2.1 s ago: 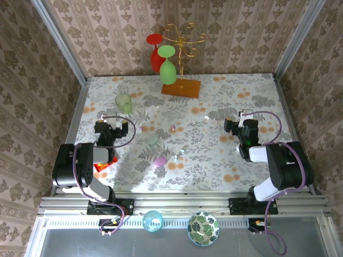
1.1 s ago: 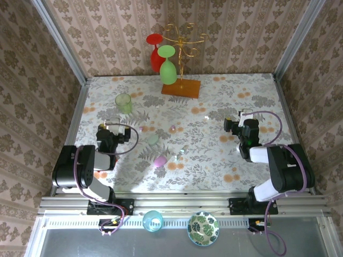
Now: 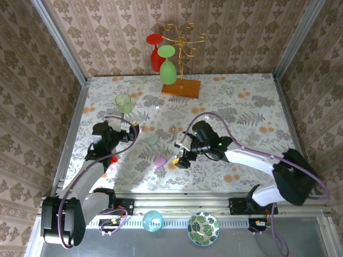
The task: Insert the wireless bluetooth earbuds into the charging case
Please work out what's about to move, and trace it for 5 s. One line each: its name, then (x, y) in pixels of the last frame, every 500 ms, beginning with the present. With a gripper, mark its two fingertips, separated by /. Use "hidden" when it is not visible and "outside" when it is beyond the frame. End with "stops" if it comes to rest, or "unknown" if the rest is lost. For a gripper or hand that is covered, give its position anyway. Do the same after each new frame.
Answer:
purple charging case: (160, 161) (160, 161) (160, 161) (169, 147) (179, 132) stops
robot's left gripper: (117, 120)/(136, 124) (114, 126)/(132, 126) (115, 126)/(132, 126) (120, 123)/(138, 126) (157, 115)/(167, 133) (171, 123)/(175, 142) (173, 127)/(175, 139) (174, 129)/(175, 139) stops
robot's right gripper: (174, 160)/(178, 141) (163, 167)/(162, 153) (162, 165)/(162, 158) (166, 160)/(166, 153) (181, 136)/(183, 129) (178, 135)/(179, 129) stops

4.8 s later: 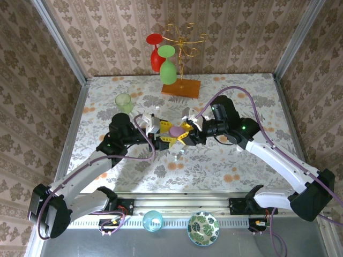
purple charging case: (177, 132) (178, 131) (178, 132) (178, 131) (178, 131) (178, 132) (177, 131) (177, 130) (174, 124) (167, 119) (161, 116)
robot's left gripper: (175, 129)/(176, 139) (175, 130)/(176, 138) (175, 130)/(176, 139) (175, 131)/(176, 139) (175, 131)/(176, 138) (175, 132)/(176, 138) (175, 131)/(175, 137) (175, 132)/(175, 138) (171, 126)/(172, 132) (165, 122)/(167, 127) (160, 119)/(161, 124)
robot's right gripper: (178, 137)/(180, 131) (179, 138)/(180, 131) (179, 138)/(180, 131) (179, 138)/(180, 131) (179, 139)/(180, 130) (180, 137)/(182, 127) (181, 133)/(184, 122) (182, 124)/(188, 112) (187, 125)/(195, 106) (197, 107)/(213, 103) (184, 123)/(197, 123)

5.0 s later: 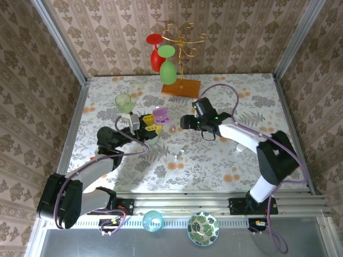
purple charging case: (161, 116) (162, 116) (162, 117) (163, 118) (165, 119) (164, 120) (164, 121) stops
robot's left gripper: (160, 119)/(161, 124) (160, 119)/(162, 125) (161, 120)/(162, 126) (161, 121)/(163, 126) (162, 122)/(164, 128) (165, 124)/(166, 130) (163, 125)/(164, 131) stops
robot's right gripper: (184, 123)/(196, 123) (172, 123)/(182, 124) (171, 126)/(176, 126) (172, 126)/(174, 126) (189, 135)/(191, 135) (205, 144)/(209, 144) (207, 143)/(214, 141) (205, 145)/(210, 144) (205, 146)/(209, 145) stops

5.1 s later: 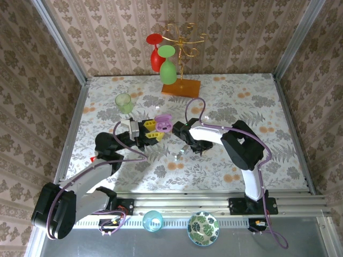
purple charging case: (163, 123) (164, 123) (165, 123) (165, 123) (167, 121) (166, 116) (164, 114) stops
purple earbud: hidden hidden (203, 145) (200, 142) (198, 135) (180, 122) (165, 116) (160, 117) stops
robot's left gripper: (162, 125)/(163, 131) (162, 125)/(164, 131) (163, 125)/(164, 131) (164, 125)/(165, 131) (165, 124)/(167, 130) (164, 118)/(166, 123) (163, 116)/(166, 121) stops
robot's right gripper: (207, 147)/(209, 146) (208, 143)/(211, 143) (203, 141)/(205, 142) (201, 138)/(202, 140) (200, 132)/(201, 133) (183, 118)/(184, 118) (166, 113)/(167, 114) (162, 115)/(163, 115) (161, 116)/(164, 116) (162, 114)/(167, 115) (188, 112)/(196, 113)

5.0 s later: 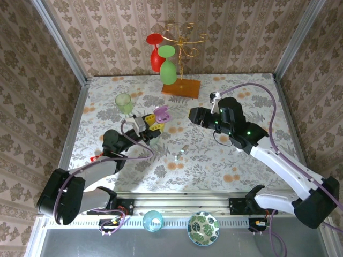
robot's right gripper: (189, 112)/(197, 114) (167, 123)/(175, 124) (144, 122)/(151, 123) (137, 125)/(143, 124) (138, 127)/(143, 126) (139, 127)/(143, 127) (140, 128)/(143, 128) (153, 132)/(155, 132) (186, 117)/(188, 116) (182, 117)/(185, 116) (169, 115)/(171, 113)

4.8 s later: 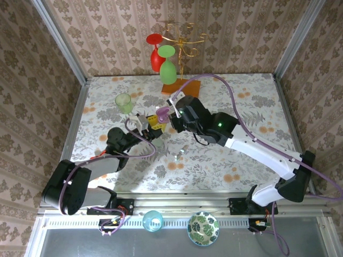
purple earbud: (169, 117) hidden hidden hidden (167, 118) (178, 134) (185, 147) (186, 149) stops
robot's right gripper: (172, 115)/(175, 113) (169, 115)/(172, 113) (169, 114)/(172, 112) (168, 115)/(172, 113) (168, 115)/(172, 112) (168, 113)/(173, 111) (182, 114)/(190, 112) (190, 125)/(197, 125) (183, 143)/(189, 143) (182, 145)/(187, 144) (183, 148)/(187, 148)

